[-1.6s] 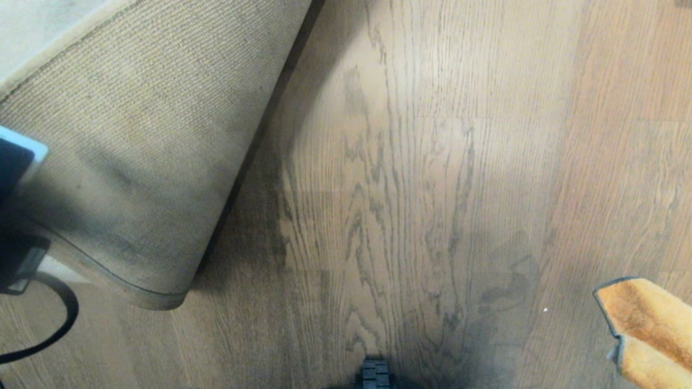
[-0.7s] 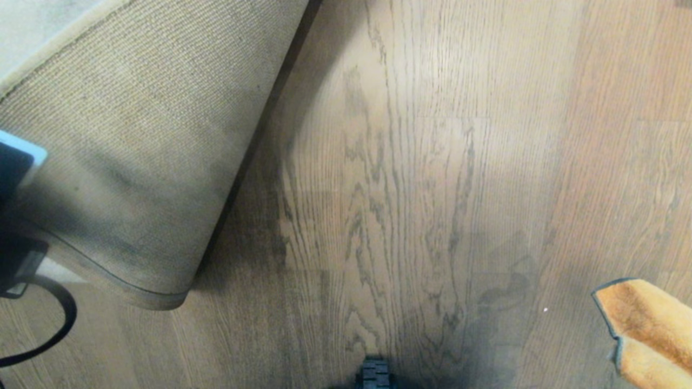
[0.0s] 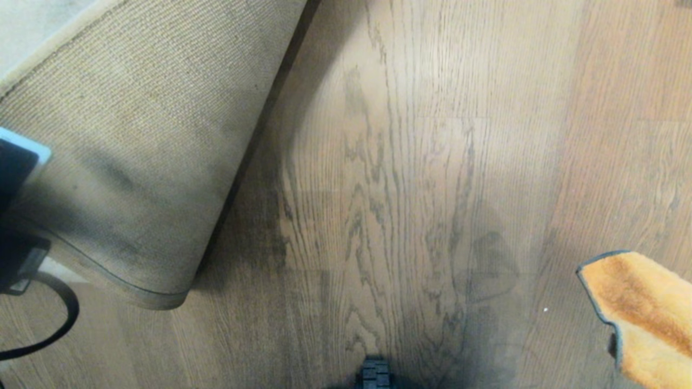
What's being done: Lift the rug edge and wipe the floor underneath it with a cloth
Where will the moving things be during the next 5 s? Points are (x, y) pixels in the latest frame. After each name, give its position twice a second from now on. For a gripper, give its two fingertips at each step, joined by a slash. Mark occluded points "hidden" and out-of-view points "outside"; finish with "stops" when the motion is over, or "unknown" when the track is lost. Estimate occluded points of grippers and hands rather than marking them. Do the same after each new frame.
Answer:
orange cloth: (651, 326) (624, 317) (594, 310) (547, 326) (432, 285) (356, 284) (311, 299) (271, 314) (254, 297) (257, 277) (271, 257)
robot's right gripper: outside outside (647, 328)/(647, 324) (586, 346)/(585, 341) (457, 303)/(457, 298) (365, 299)/(367, 294) (283, 377)/(286, 371) (262, 343)/(266, 338) (243, 324)/(246, 320) (246, 300)/(250, 297) (266, 276)/(269, 274)

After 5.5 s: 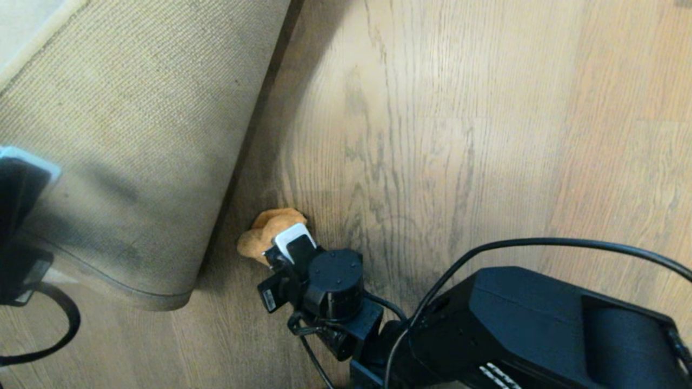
orange cloth: (276, 237) (279, 219) (283, 186) (303, 162) (322, 137) (315, 174) (310, 197) (310, 189) (313, 144) (329, 103) (327, 109)
robot's right gripper: (266, 246)/(268, 245) (278, 216)/(281, 215) (290, 179)/(293, 178) (329, 133)/(332, 132) (339, 126)/(342, 125) (313, 204)/(316, 202) (309, 235)/(311, 233) (318, 207)/(321, 206) (326, 145)/(328, 144) (352, 101)/(354, 101) (333, 126)/(336, 125)

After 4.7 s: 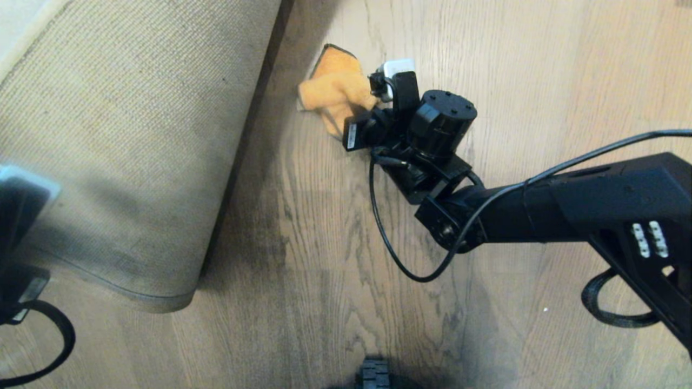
orange cloth: (338, 92) (317, 129) (295, 221) (311, 249) (316, 221) (304, 159) (303, 117) (304, 113) (309, 161) (318, 217) (303, 197)
robot's right gripper: (355, 98)/(357, 97) (308, 164)/(311, 163) (288, 266)/(291, 263) (314, 275)/(316, 273) (337, 226)/(340, 224) (322, 166)/(325, 165) (326, 118)/(329, 117) (326, 126)/(329, 125) (323, 182)/(326, 181) (331, 258)/(333, 256) (306, 207)/(308, 205)

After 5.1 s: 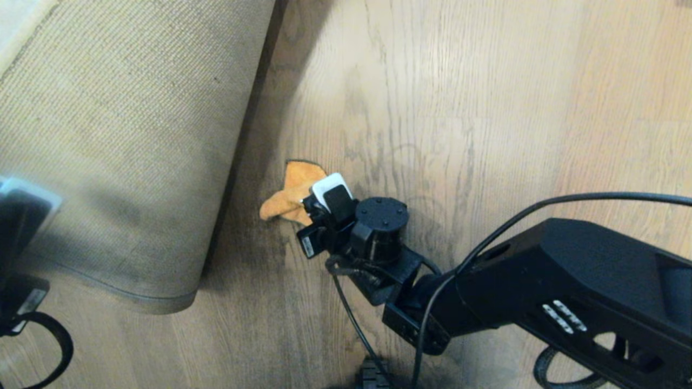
orange cloth: (301, 194) (314, 173) (328, 152) (347, 140) (370, 133) (434, 169) (552, 202) (600, 256) (648, 309) (683, 353) (658, 353)
robot's right gripper: (305, 197)/(307, 196) (322, 136)/(325, 135) (335, 145)/(338, 144) (355, 150)/(358, 149) (377, 146)/(380, 145) (439, 183)/(442, 182) (560, 214)/(564, 212) (673, 277)/(677, 276) outside outside outside

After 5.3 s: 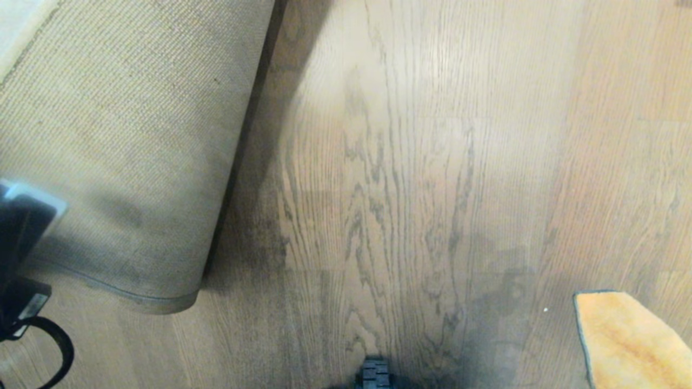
light grey rug: (119, 135) (119, 135) (119, 136) (119, 137) (121, 138) (125, 137) (129, 136) (131, 135) (132, 134) (153, 125) (164, 122)
orange cloth: (638, 352) (655, 349) stops
robot's left gripper: outside outside outside outside outside/(2, 281) (20, 269)/(28, 273) (32, 264)/(40, 267) (44, 259)/(52, 262) (44, 260)/(53, 263) (18, 247)/(79, 268) (21, 217)/(108, 240)

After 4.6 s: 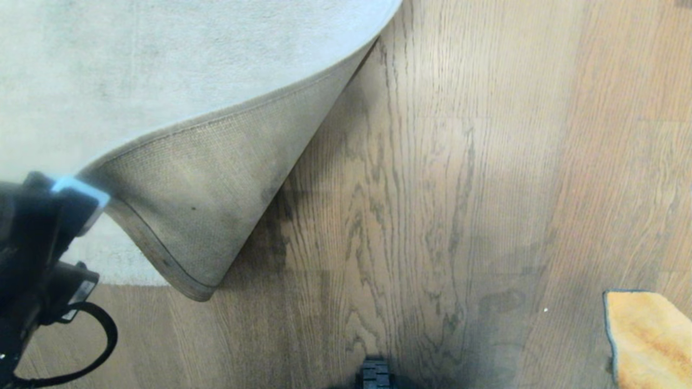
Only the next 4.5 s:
light grey rug: (158, 123) (168, 123) (203, 144) stops
robot's left gripper: (15, 243)/(83, 265) (19, 210)/(110, 232) (9, 191)/(112, 213) (35, 185)/(99, 198) (116, 191)/(118, 191) (224, 196)/(226, 196) (286, 258)/(288, 259) (323, 269)/(325, 269) (337, 282)/(338, 282) (342, 291)/(343, 291)

